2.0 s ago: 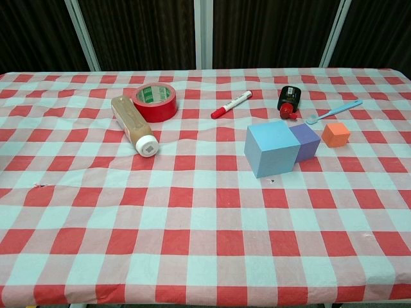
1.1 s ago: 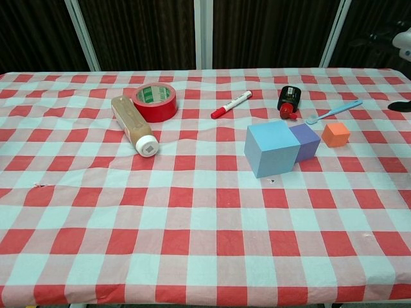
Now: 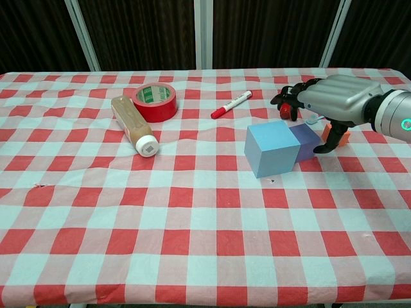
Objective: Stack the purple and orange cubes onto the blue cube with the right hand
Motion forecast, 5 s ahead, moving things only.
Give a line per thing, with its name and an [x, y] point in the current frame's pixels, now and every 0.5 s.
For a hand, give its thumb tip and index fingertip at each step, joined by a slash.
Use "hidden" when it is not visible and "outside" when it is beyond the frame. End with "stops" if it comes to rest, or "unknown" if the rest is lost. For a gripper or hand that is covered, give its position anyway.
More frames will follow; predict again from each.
purple cube: [302, 142] [304, 144] [302, 120] [300, 96] [282, 114] [280, 116] [284, 120] [281, 122] stops
five-fingered robot hand: [315, 151]/[294, 119] [310, 152]/[298, 128] [310, 127]/[299, 102] [310, 103]/[296, 77] [291, 119]/[279, 94] [289, 121]/[278, 95] [293, 125]/[281, 100] [289, 129]/[276, 102] [293, 140]/[265, 103] [338, 99]/[305, 55] [379, 102]/[372, 79]

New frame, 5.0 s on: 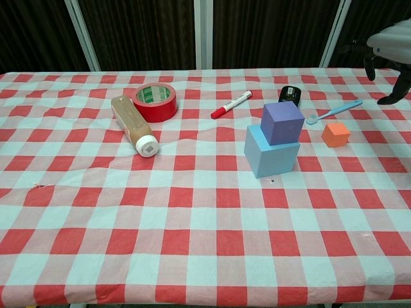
orange cube: [336, 135] [336, 135] [336, 135] [336, 135] [336, 129] [335, 114] [319, 62] [293, 85] [290, 91] [291, 99] [288, 101]
five-fingered robot hand: [379, 102]/[372, 79] [362, 124]/[355, 104] [348, 136]/[340, 117] [340, 141]/[334, 123] [337, 136]/[332, 117] [336, 121]/[333, 101] [320, 71]/[315, 47] [293, 93]/[288, 69] [290, 99]/[285, 76] [291, 106]/[286, 84] [288, 109]/[278, 85]

